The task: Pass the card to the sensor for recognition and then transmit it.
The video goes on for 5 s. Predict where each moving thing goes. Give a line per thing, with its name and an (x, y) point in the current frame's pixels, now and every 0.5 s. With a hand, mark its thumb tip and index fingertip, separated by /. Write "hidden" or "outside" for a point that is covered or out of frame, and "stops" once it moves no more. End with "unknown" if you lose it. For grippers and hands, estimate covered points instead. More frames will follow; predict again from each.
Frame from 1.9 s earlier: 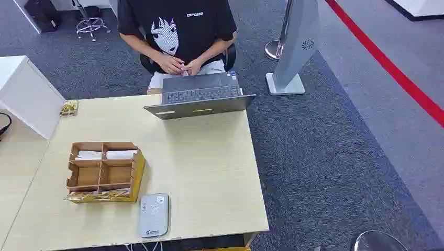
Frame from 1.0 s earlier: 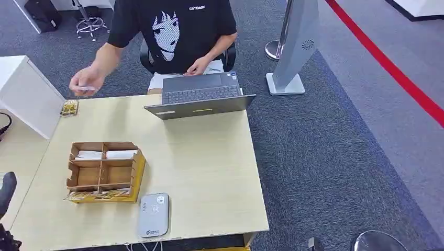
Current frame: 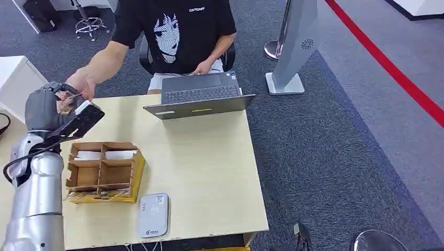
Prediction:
white ID card: (74, 96) (101, 74) (126, 134) (147, 167) (158, 187) (164, 201) (165, 202) (159, 165) (137, 134) (104, 111) (80, 94)
left robot hand: (78, 99)/(75, 91) (105, 75)/(106, 68) (130, 134)/(129, 128) (155, 170)/(155, 163) (166, 188)/(167, 182) (172, 200)/(172, 193) (173, 200)/(174, 194) (167, 166)/(168, 160) (158, 145)/(157, 129) (149, 138)/(143, 106) (141, 136)/(133, 93)
right robot hand: (298, 224)/(307, 241) (292, 219)/(303, 237) (304, 230)/(311, 245) (324, 237)/(329, 248) outside outside outside (317, 241)/(322, 250) (315, 240)/(321, 249) (313, 238)/(319, 249) (311, 236)/(317, 248)
human hand on the left: (71, 97)/(61, 105) (99, 82)/(87, 90) (107, 154)/(94, 164) (108, 185)/(97, 192) (109, 188)/(104, 200) (83, 193)/(71, 204) (76, 194)/(61, 205) (105, 146)/(102, 158) (110, 112)/(110, 122) (94, 96)/(91, 102) (81, 85)/(75, 88)
human hand on the right: (194, 72)/(191, 76) (194, 71)/(191, 76) (200, 71)/(198, 76) (206, 71)/(203, 76) stops

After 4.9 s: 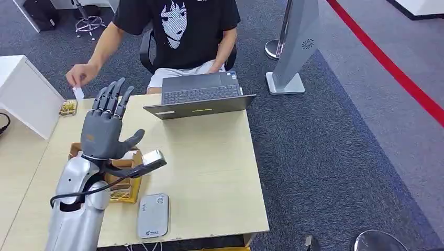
white ID card: (78, 92) (86, 99) (93, 106) (96, 108) stops
left robot hand: (142, 132)/(132, 87) (140, 155)/(140, 115) (139, 178)/(148, 142) (140, 193)/(153, 158) (143, 203)/(155, 168) (136, 202)/(147, 166) (135, 202)/(145, 166) (133, 201)/(143, 166) (130, 201)/(141, 165) (126, 203)/(137, 167) (122, 207)/(132, 171)
human hand on the left: (81, 83)/(75, 85) (79, 92)/(73, 98) (76, 102)/(71, 111) (80, 99)/(69, 110) (107, 81)/(96, 89) (142, 75)/(138, 78) (147, 76)/(144, 79) (160, 75)/(157, 78) (173, 74)/(169, 78) stops

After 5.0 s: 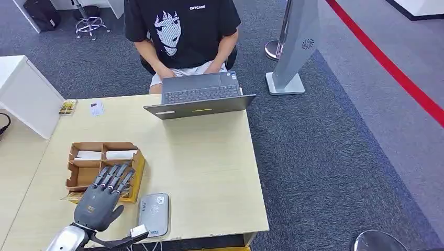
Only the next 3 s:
yellow printed packet: hidden (111, 194) (111, 194) (111, 194) (111, 194) (111, 194) (104, 160)
left robot hand: (122, 207)/(132, 171) (121, 205)/(131, 169) (121, 205)/(130, 168) (117, 206)/(125, 170) (115, 204)/(123, 172) (114, 199)/(118, 182) (105, 164)/(107, 156)
human hand on the left: (175, 76)/(171, 80) (175, 76)/(171, 80) (175, 76)/(171, 80) (127, 119)/(118, 129) (120, 133)/(107, 146) (123, 135)/(108, 148) (112, 126)/(97, 136)

